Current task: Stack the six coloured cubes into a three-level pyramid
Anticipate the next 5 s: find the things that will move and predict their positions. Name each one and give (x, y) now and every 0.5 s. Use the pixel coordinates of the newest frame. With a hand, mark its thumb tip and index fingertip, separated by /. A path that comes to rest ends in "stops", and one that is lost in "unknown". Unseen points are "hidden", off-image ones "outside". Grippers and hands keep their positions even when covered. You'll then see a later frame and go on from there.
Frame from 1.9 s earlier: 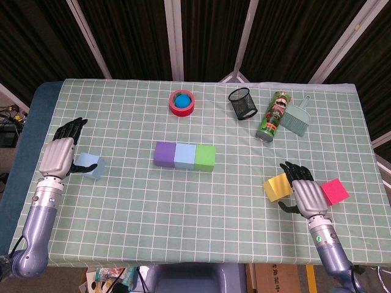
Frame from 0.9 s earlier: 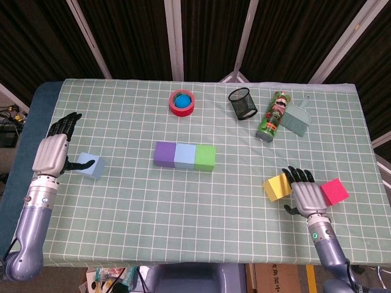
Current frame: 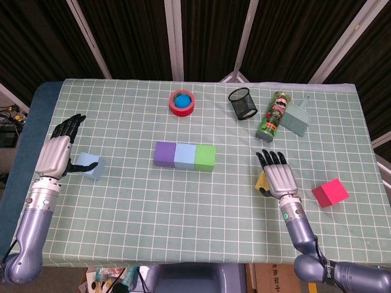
yellow cube: (269, 181) (269, 181) (268, 182) (259, 178) (240, 162) (220, 151) (206, 152) (202, 150) (198, 150) (195, 151) (194, 149)
right robot hand: (260, 189)/(257, 153) (264, 191)/(266, 156) (266, 192)/(272, 157) (258, 188)/(263, 151) (239, 173)/(237, 134) (220, 163)/(213, 125) (207, 162)/(197, 126) (202, 159)/(192, 123) (197, 159)/(189, 123) (195, 160)/(187, 123) (194, 159)/(186, 122)

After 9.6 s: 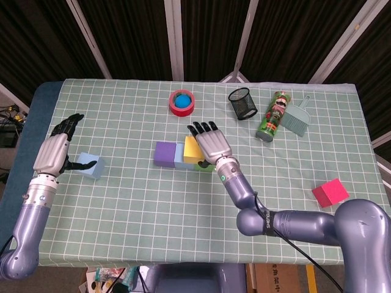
left robot hand: (97, 161)/(84, 115) (98, 163)/(87, 116) (103, 169)/(94, 123) (97, 178)/(93, 133) (82, 186)/(84, 144) (82, 182)/(89, 143) (88, 178)/(96, 140) (96, 173)/(102, 136) (91, 175)/(96, 137) (86, 175)/(89, 137) (88, 173)/(93, 138)
right robot hand: (199, 162)/(188, 126) (248, 165)/(244, 124) (304, 183)/(311, 142) (325, 190)/(338, 149) (324, 190)/(338, 149) (322, 191)/(337, 151) (320, 193)/(336, 153) (319, 193)/(334, 154) (317, 194)/(332, 155) (315, 196)/(331, 156) (315, 196)/(329, 157)

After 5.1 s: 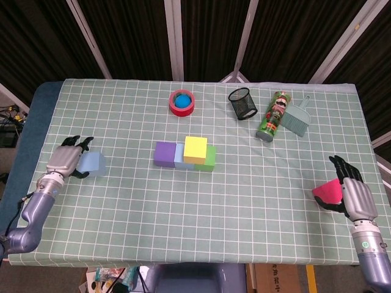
light blue cube: (92, 164) (93, 163) (106, 150) (135, 137) (158, 139) (164, 143) (168, 145) (171, 146) stops
left robot hand: (89, 173)/(93, 138) (90, 170)/(96, 139) (102, 157)/(109, 123) (131, 144)/(142, 109) (154, 145)/(168, 112) (161, 149)/(175, 116) (165, 151)/(178, 118) (167, 152)/(180, 120) stops

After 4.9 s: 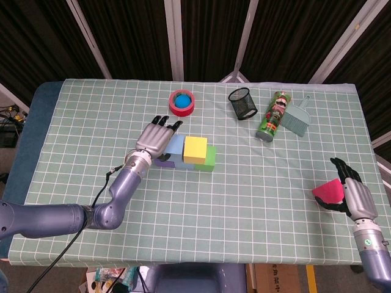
left robot hand: (170, 154)/(182, 121) (169, 154)/(181, 121) (171, 154)/(183, 121) (173, 155)/(185, 122) (174, 155)/(186, 123) (174, 156)/(186, 123) (171, 160)/(184, 124) (168, 162)/(180, 125) (159, 165)/(170, 128) (146, 170)/(154, 132) (152, 175)/(161, 137)

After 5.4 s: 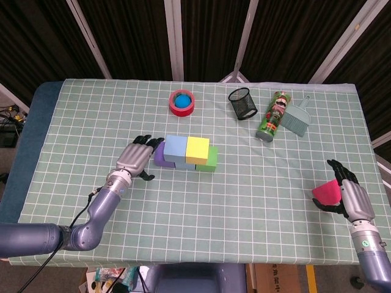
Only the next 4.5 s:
pink cube: (331, 193) (331, 193) (331, 193) (331, 193) (331, 193) (331, 193) (331, 193) (329, 192) (325, 188) (323, 186)
left robot hand: (155, 176)/(164, 139) (156, 177)/(166, 139) (153, 176)/(162, 138) (133, 174)/(137, 132) (115, 173)/(111, 128) (104, 172)/(96, 125) stops
right robot hand: (312, 199)/(327, 161) (312, 199)/(327, 161) (312, 200)/(326, 161) (311, 201)/(323, 162) (322, 203)/(332, 164) (333, 208)/(341, 170) (337, 214)/(343, 178) (327, 204)/(333, 168) (317, 199)/(324, 164) (314, 196)/(323, 162)

